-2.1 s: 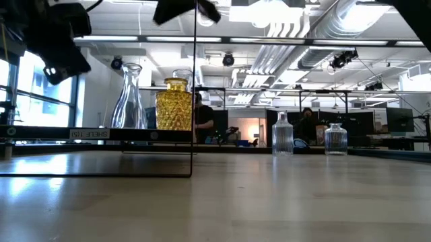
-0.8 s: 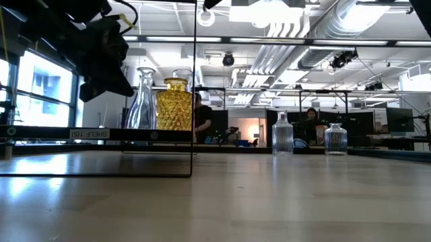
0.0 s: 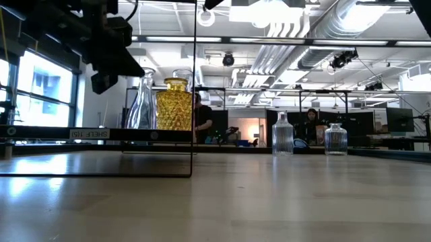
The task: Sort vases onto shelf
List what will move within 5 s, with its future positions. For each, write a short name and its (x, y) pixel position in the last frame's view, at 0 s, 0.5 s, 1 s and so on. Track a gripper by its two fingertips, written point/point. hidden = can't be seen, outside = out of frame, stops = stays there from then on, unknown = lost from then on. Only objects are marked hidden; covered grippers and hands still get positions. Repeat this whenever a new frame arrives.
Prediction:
robot's left gripper: (144, 76)/(144, 76) (151, 87)/(151, 87) (154, 91)/(154, 91) (154, 92)/(154, 92) (154, 93)/(154, 93) (158, 84)/(158, 84) (138, 14)/(138, 14) (105, 31)/(105, 31) (108, 49)/(108, 49) (148, 45)/(148, 45) (140, 67)/(140, 67)
robot's right gripper: (208, 8)/(208, 8) (207, 8)/(207, 8) (207, 8)/(207, 8) (206, 7)/(206, 7) (204, 4)/(204, 4) (203, 3)/(203, 3) (215, 11)/(215, 11) (253, 34)/(253, 34) (212, 48)/(212, 48) (221, 54)/(221, 54) (262, 80)/(262, 80)

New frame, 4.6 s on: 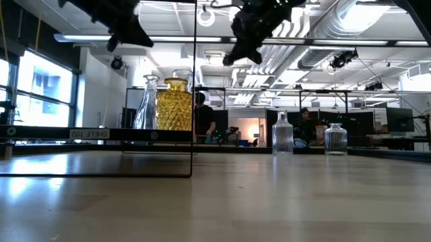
tall ribbed clear glass vase: (282, 134) (282, 134) (282, 134) (282, 134) (282, 134) (282, 134) (284, 134) (284, 134) (288, 134) (286, 120) (278, 95)
robot's left gripper: (153, 46)/(153, 46) (139, 67)/(139, 67) (140, 72)/(140, 72) (145, 74)/(145, 74) (146, 73)/(146, 73) (146, 73)/(146, 73) (146, 73)/(146, 73) (146, 73)/(146, 73) (146, 73)/(146, 73) (145, 73)/(146, 73) (140, 78)/(140, 78)
robot's right gripper: (228, 60)/(228, 60) (262, 81)/(262, 81) (269, 86)/(269, 86) (276, 100)/(276, 100) (278, 100)/(280, 103) (275, 110)/(278, 113) (280, 114)/(284, 116) (279, 114)/(282, 116) (285, 115)/(285, 115) (279, 104)/(279, 104) (278, 79)/(278, 79)

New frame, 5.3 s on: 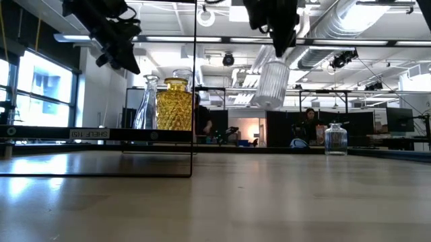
tall ribbed clear glass vase: (273, 80) (228, 51) (175, 19) (139, 8) (131, 26) (122, 45) (128, 50) (133, 53) (136, 54) stops
robot's left gripper: (139, 73)/(139, 73) (129, 43)/(129, 43) (121, 24)/(121, 24) (112, 20)/(112, 19) (100, 14)/(101, 14) outside outside outside outside outside (69, 18)/(69, 18)
robot's right gripper: (279, 55)/(279, 55) (266, 34)/(266, 34) outside outside (156, 2)/(156, 2) (154, 21)/(154, 21) (158, 26)/(158, 26) (163, 28)/(163, 28) (164, 28)/(164, 28) stops

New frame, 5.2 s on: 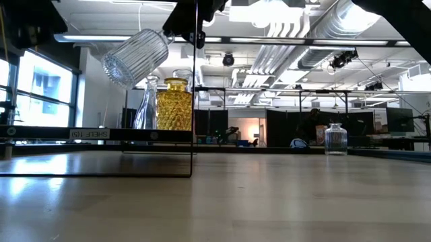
clear tapered glass vase: (149, 104) (149, 104) (149, 104) (149, 104) (149, 104) (149, 104) (148, 104) (151, 105) (158, 106) stops
tall ribbed clear glass vase: (137, 56) (138, 64) (138, 71) (125, 82) (120, 86) (113, 87) (114, 85) (123, 85) (131, 88) (134, 91) (136, 93)
black metal shelf: (91, 89) (91, 89) (91, 89) (91, 89) (91, 89) (91, 89) (93, 89) (100, 89) (110, 91) stops
yellow textured glass vase: (174, 106) (174, 106) (174, 106) (174, 106) (174, 106) (174, 106) (175, 105) (179, 106) (184, 108) stops
robot's left gripper: (65, 30)/(65, 30) (94, 54)/(94, 54) (117, 65)/(117, 65) (111, 64)/(111, 64) (107, 65)/(107, 65) (96, 73)/(96, 73) (92, 81)/(92, 81) (94, 85)/(94, 85) (114, 78)/(114, 78) (105, 65)/(105, 65) (120, 82)/(120, 82)
robot's right gripper: (166, 30)/(166, 30) (165, 40)/(165, 40) (163, 42)/(163, 42) (150, 46)/(150, 46) (152, 53)/(152, 53) (146, 55)/(146, 55) (140, 38)/(140, 38) (148, 43)/(148, 43) (150, 47)/(150, 47) (151, 50)/(151, 50) (152, 56)/(152, 56)

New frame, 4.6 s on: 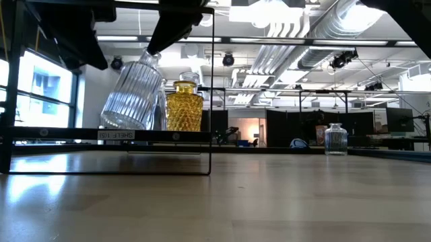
tall ribbed clear glass vase: (134, 91) (137, 93) (145, 93) (142, 92) (139, 91) (140, 90) (145, 92) (147, 96) stops
robot's left gripper: (107, 70)/(107, 70) (121, 87)/(121, 87) (123, 95)/(123, 95) (119, 90)/(119, 90) (121, 67)/(121, 67) (122, 77)/(122, 77) (126, 79)/(126, 79) (117, 77)/(117, 77) (110, 48)/(110, 48) (116, 39)/(116, 39) (117, 37)/(117, 37)
robot's right gripper: (152, 53)/(152, 53) (152, 55)/(152, 55) (150, 54)/(150, 54) (150, 52)/(150, 52) (144, 50)/(144, 50) (143, 49)/(143, 49) (140, 46)/(141, 47) (139, 42)/(141, 46) (159, 54)/(162, 57) (163, 59)/(164, 59) (159, 57)/(159, 57)

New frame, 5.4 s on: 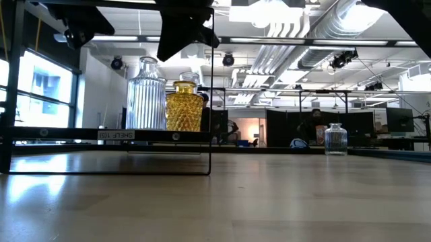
tall ribbed clear glass vase: (147, 96) (141, 96) (134, 97) (126, 99) stops
robot's left gripper: (114, 33)/(114, 33) (117, 22)/(117, 22) (119, 18)/(119, 18) (119, 18)/(119, 18) (120, 18)/(120, 18) (120, 19)/(120, 19) (121, 19)/(121, 19) (121, 19)/(121, 19) (124, 9)/(124, 9) outside outside
robot's right gripper: (162, 60)/(162, 60) (145, 63)/(145, 63) (134, 72)/(134, 72) (129, 68)/(129, 68) (130, 68)/(130, 68) (129, 66)/(129, 66) (116, 54)/(116, 54) (131, 70)/(131, 70) (122, 57)/(122, 57) (110, 72)/(110, 72) (119, 78)/(119, 78)

